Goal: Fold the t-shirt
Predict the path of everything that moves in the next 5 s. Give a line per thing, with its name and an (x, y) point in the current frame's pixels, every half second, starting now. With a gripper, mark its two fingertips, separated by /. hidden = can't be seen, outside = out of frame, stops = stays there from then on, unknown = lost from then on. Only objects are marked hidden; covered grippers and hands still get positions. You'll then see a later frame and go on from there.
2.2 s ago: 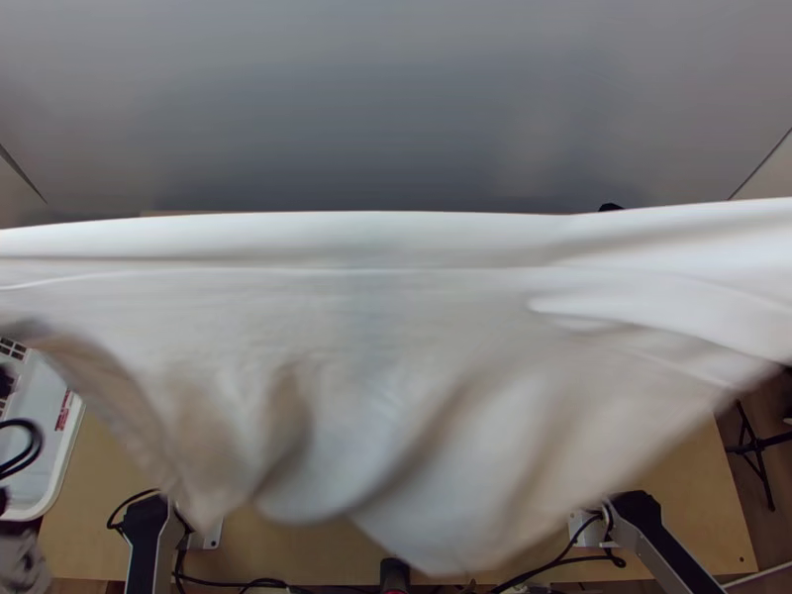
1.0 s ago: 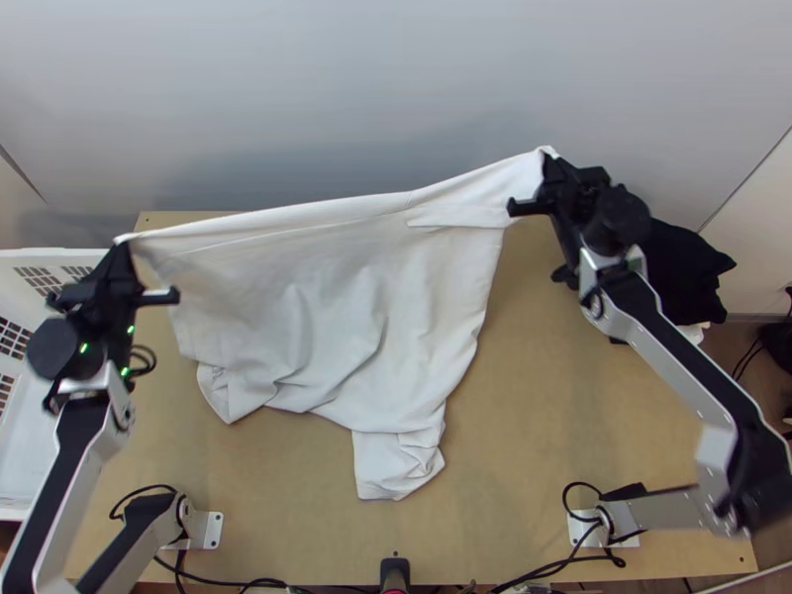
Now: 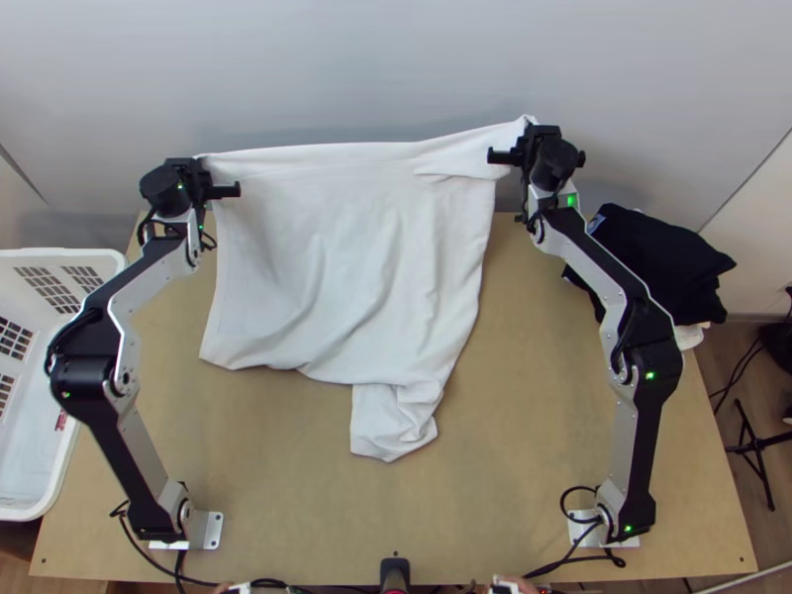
white t-shirt: (356, 266) (355, 286) (352, 311) (350, 318) stops
robot's left gripper: (194, 156)/(194, 156) (204, 187)/(204, 187) (202, 223)/(202, 223) (197, 279)/(218, 289) (155, 301)/(194, 314) (185, 306)/(221, 306) (175, 356)/(205, 355) (196, 363)/(225, 360) (208, 353)/(238, 350) (217, 348)/(246, 346) (241, 347)/(241, 347)
robot's right gripper: (538, 119)/(539, 119) (526, 159)/(527, 159) (496, 250)/(496, 250) (464, 306)/(490, 293) (459, 322)/(502, 304) (454, 369)/(493, 348) (448, 436)/(479, 412) (445, 454)/(475, 429) (422, 440)/(452, 420) (407, 450)/(435, 428) (419, 427)/(421, 426)

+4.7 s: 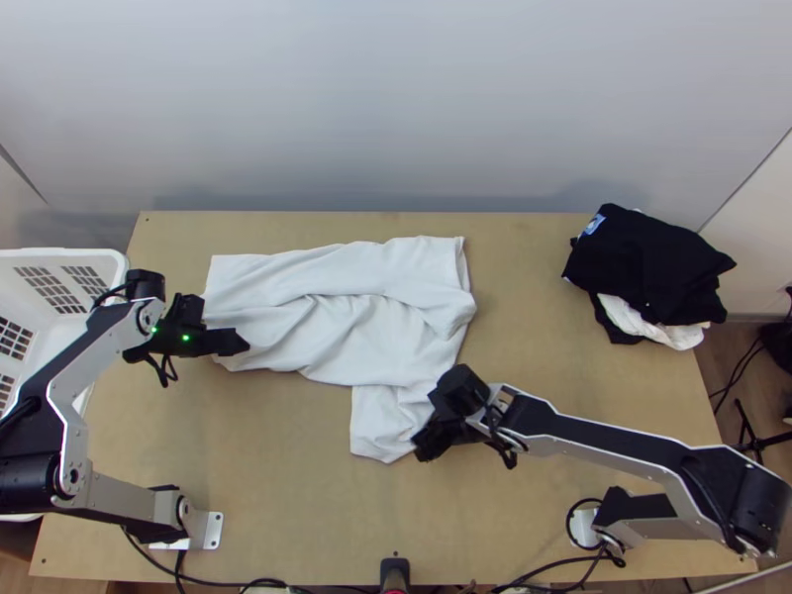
white t-shirt: (346, 322) (346, 321) (343, 307) (337, 282) (338, 278) (337, 279) (337, 280) (337, 281) (337, 281) (338, 281) (345, 279)
robot's left gripper: (225, 349)/(250, 348) (239, 350)/(239, 350) (209, 329)/(209, 329) (189, 277)/(191, 277) (205, 257)/(207, 257) (217, 264)/(218, 263) (200, 270)/(227, 257) (190, 268)/(217, 251) (187, 301)/(209, 284) (208, 296)/(225, 277) (246, 281)/(253, 271)
robot's right gripper: (410, 442)/(430, 426) (421, 425)/(422, 424) (438, 365)/(439, 365) (466, 268)/(467, 268) (464, 241)/(465, 241) (457, 259)/(458, 259) (460, 264)/(478, 263) (472, 225)/(512, 224) (482, 252)/(522, 248) (486, 257)/(526, 254) (487, 270)/(526, 268)

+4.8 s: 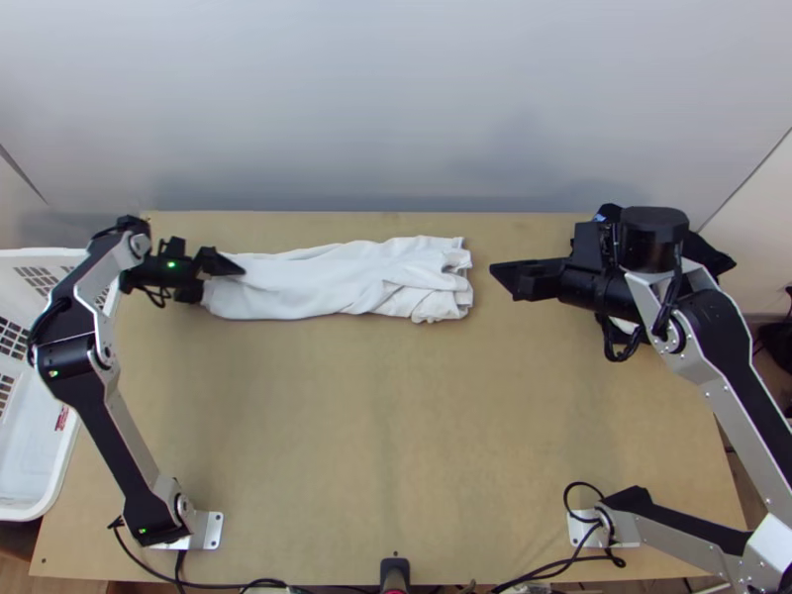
white t-shirt: (339, 281) (354, 276) (369, 272) (388, 270) (403, 273) (406, 277) (406, 278) (406, 278) (406, 278) (425, 250) (448, 215)
robot's left gripper: (231, 292)/(246, 272) (256, 260)/(257, 259) (294, 232)/(296, 231) (363, 244)/(364, 243) (425, 253)/(435, 254) (457, 250)/(484, 250) (387, 210)/(419, 211) (303, 198)/(338, 200) (249, 210)/(285, 211) (220, 232)/(256, 230) (203, 263)/(238, 258)
robot's right gripper: (486, 264)/(526, 262) (493, 278)/(531, 279) (503, 299)/(540, 300) (512, 319)/(547, 321) (523, 329)/(556, 334) (525, 340)/(556, 346) (508, 329)/(534, 341) (469, 298)/(490, 316) (441, 287)/(461, 306) (426, 275)/(430, 277) (462, 201)/(466, 203)

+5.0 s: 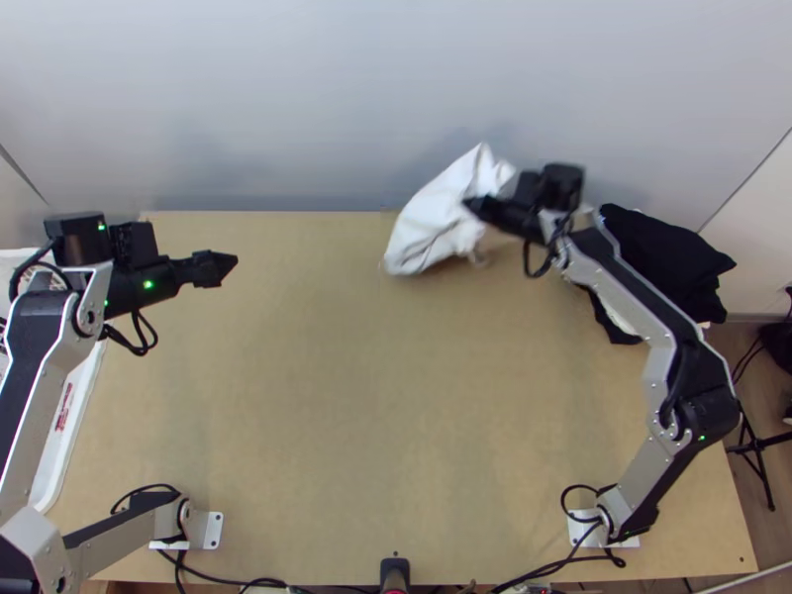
white t-shirt: (448, 215) (574, 167) (700, 119) (687, 180) (676, 231) (675, 242) (675, 253) stops
robot's left gripper: (203, 263)/(238, 258) (188, 287)/(224, 282) (187, 308)/(222, 303) (183, 325)/(218, 321) (184, 336)/(220, 334) (185, 345)/(221, 344) (183, 351)/(220, 351) (171, 347)/(211, 347) (126, 334)/(172, 332) (96, 349)/(145, 339) (132, 358)/(178, 353)
robot's right gripper: (462, 201)/(466, 203) (580, 100)/(585, 103) (708, 90)/(713, 93) (712, 174)/(718, 177) (685, 244)/(691, 246) (678, 290)/(684, 292) (682, 278)/(716, 295) (658, 314)/(700, 326) (626, 333)/(674, 335) (590, 300)/(643, 292) (566, 339)/(620, 329)

